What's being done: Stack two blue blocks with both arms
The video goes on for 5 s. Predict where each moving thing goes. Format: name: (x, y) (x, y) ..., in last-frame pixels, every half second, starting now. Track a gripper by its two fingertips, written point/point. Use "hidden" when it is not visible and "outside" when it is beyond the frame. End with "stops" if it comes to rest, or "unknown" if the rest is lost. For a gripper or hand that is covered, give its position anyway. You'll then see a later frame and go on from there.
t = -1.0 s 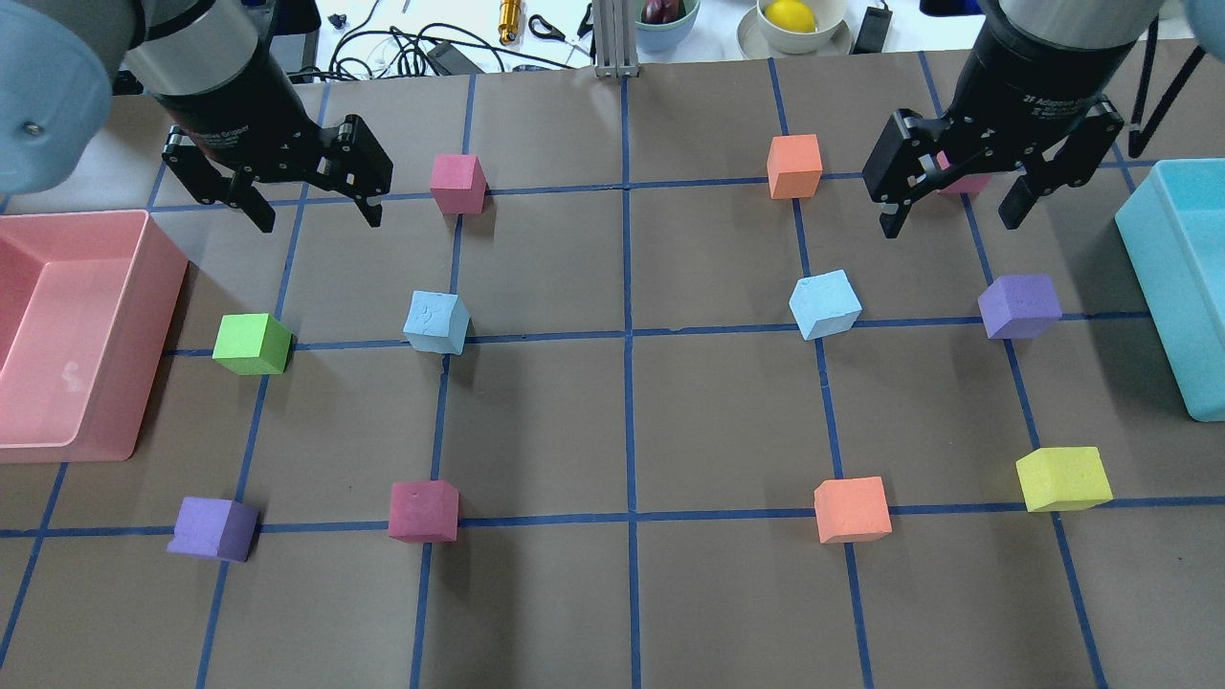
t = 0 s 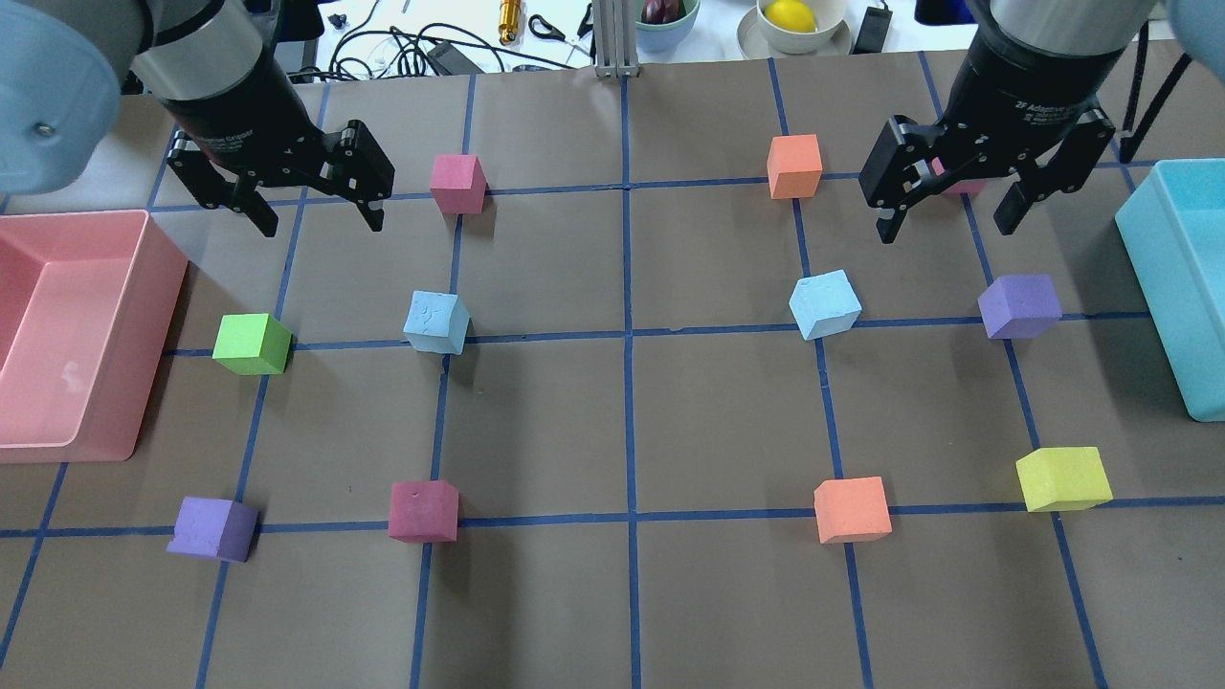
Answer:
light blue block: (825, 304) (825, 304) (825, 304) (825, 304) (825, 304) (811, 304) (770, 304) (678, 354) (639, 385) (638, 395) (629, 398)
robot's left gripper: (281, 231)/(377, 225) (334, 259)/(416, 255) (379, 295)/(451, 293) (401, 312)/(469, 313) (404, 316)/(471, 317) (406, 317)/(471, 321) (407, 318)/(471, 323) (404, 320)/(468, 326) (405, 323)/(469, 330) (410, 323)/(467, 329) (421, 318)/(455, 321)
robot's right gripper: (886, 235)/(994, 228) (849, 217)/(943, 212) (810, 226)/(886, 221) (795, 264)/(863, 259) (789, 302)/(856, 298) (798, 300)/(842, 297) (752, 294)/(794, 297) (653, 346)/(696, 351) (619, 376)/(659, 378) (618, 387)/(658, 389) (610, 389)/(649, 392)

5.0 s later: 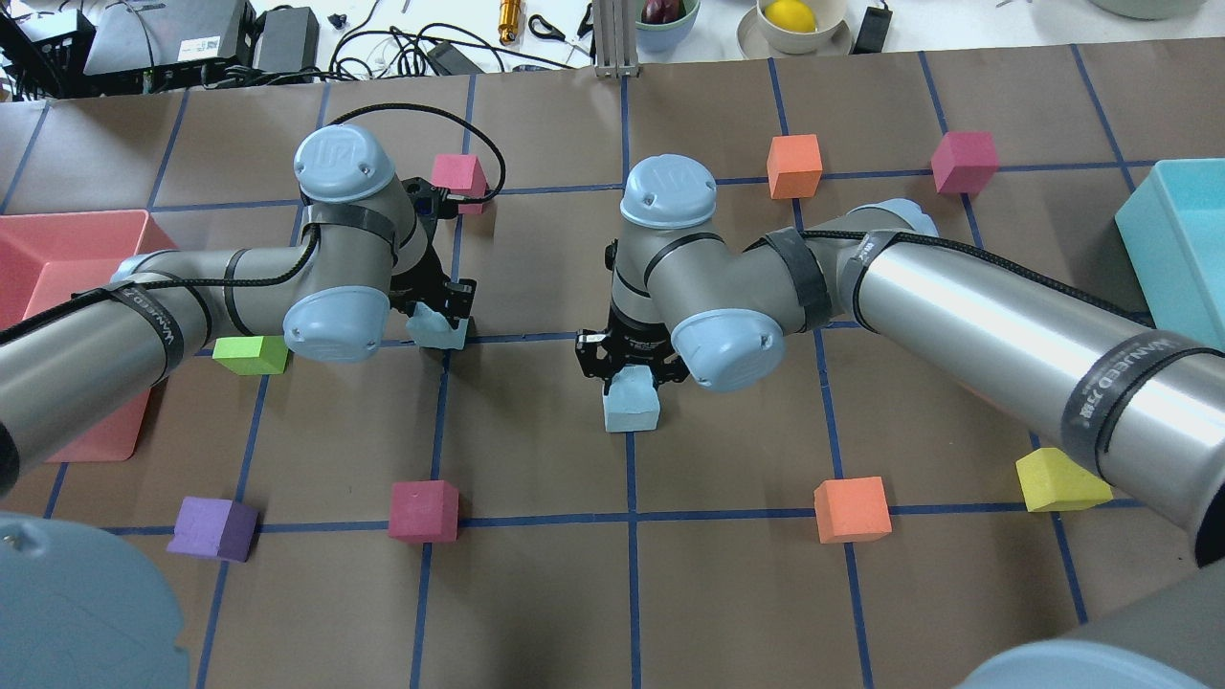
light blue block: (440, 318) (445, 311) (450, 305) (474, 308) (554, 337) (608, 366) (619, 375) stops
robot's left gripper: (420, 319)/(456, 323) (419, 304)/(452, 307) (419, 298)/(454, 301) (446, 303)/(482, 304) (533, 334)/(572, 333) (594, 369)/(633, 367) (601, 380)/(639, 379) (596, 379)/(648, 376) (582, 343)/(658, 339) (474, 263)/(555, 267) (332, 203)/(421, 208)
robot's right gripper: (610, 390)/(650, 393) (604, 381)/(644, 384) (590, 342)/(660, 349) (671, 251)/(745, 265) (801, 203)/(888, 210) (835, 175)/(934, 182) (862, 174)/(967, 176) (853, 160)/(958, 162) (850, 163)/(953, 166) (862, 164)/(966, 168) (868, 178)/(975, 181)

